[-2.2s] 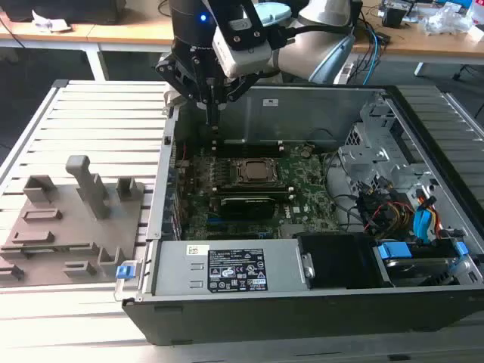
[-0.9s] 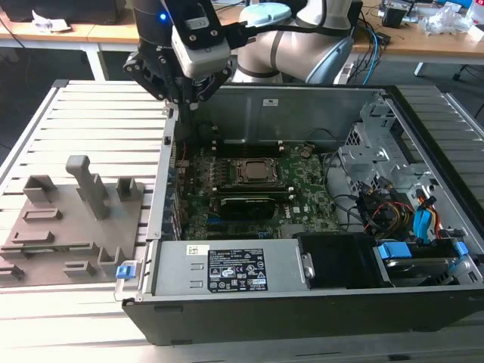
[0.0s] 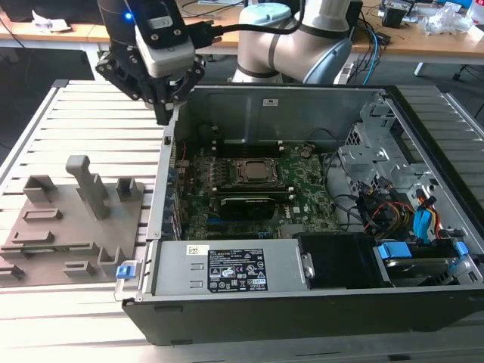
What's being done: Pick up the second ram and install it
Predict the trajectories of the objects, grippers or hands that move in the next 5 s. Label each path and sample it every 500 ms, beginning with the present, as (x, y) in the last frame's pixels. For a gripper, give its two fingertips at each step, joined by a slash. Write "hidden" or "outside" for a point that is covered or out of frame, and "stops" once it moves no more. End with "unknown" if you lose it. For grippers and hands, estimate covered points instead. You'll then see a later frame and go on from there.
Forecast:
gripper: (164, 130)/(163, 130) (156, 130)/(155, 130) (149, 130)/(149, 130) (140, 130)/(139, 130) (125, 130)/(125, 130) (112, 131)/(111, 131) (98, 131)/(97, 131) (85, 132)/(85, 132) (67, 132)/(67, 132) (52, 133)/(52, 133) (33, 134)/(33, 134)

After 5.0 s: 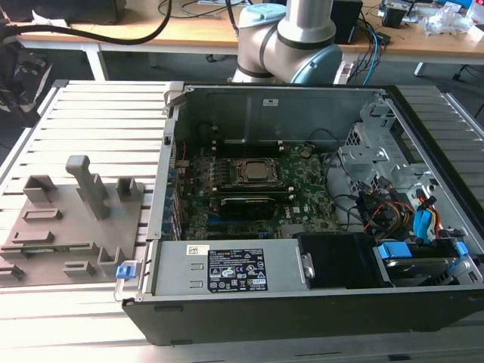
gripper: (33, 134)/(33, 134) (19, 137)/(19, 137) (14, 156)/(13, 156) (17, 169)/(16, 169) (15, 175)/(14, 175) stops

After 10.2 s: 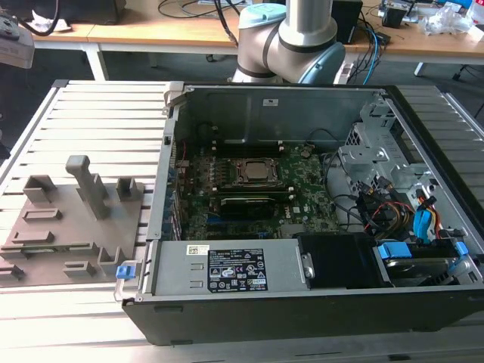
gripper: (9, 170)/(2, 182) (10, 168)/(0, 184) (10, 169)/(1, 185) (12, 170)/(1, 185) (13, 171)/(2, 187) (15, 175)/(5, 190) (17, 177)/(7, 193) (19, 179)/(9, 195) (21, 182)/(11, 197) (24, 185)/(14, 201) (25, 188)/(16, 203)

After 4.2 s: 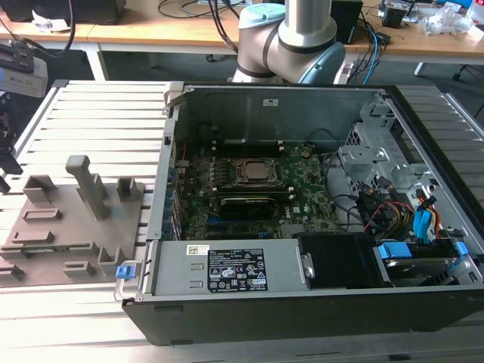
gripper: (22, 183)/(12, 198) (24, 186)/(15, 202) (26, 188)/(17, 204) (28, 191)/(19, 206) (30, 194)/(21, 209) (32, 196)/(23, 211) (33, 198)/(25, 213) (35, 200)/(26, 215) (37, 203)/(28, 218) (38, 205)/(30, 220) (40, 207)/(32, 222)

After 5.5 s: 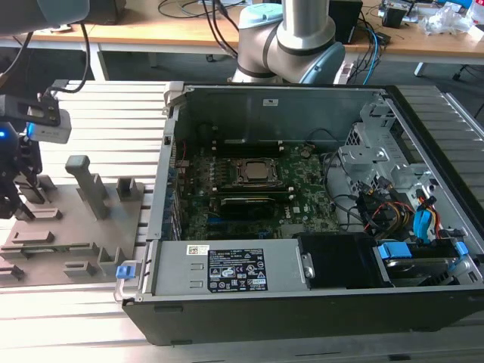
gripper: (42, 209)/(34, 224) (44, 212)/(36, 227) (46, 214)/(38, 229) (47, 216)/(39, 230) (50, 221)/(43, 235) (50, 232)/(42, 247) (51, 237)/(44, 252) (54, 243)/(48, 258) (57, 246)/(51, 261) (57, 247)/(51, 261) (55, 253)/(54, 255)

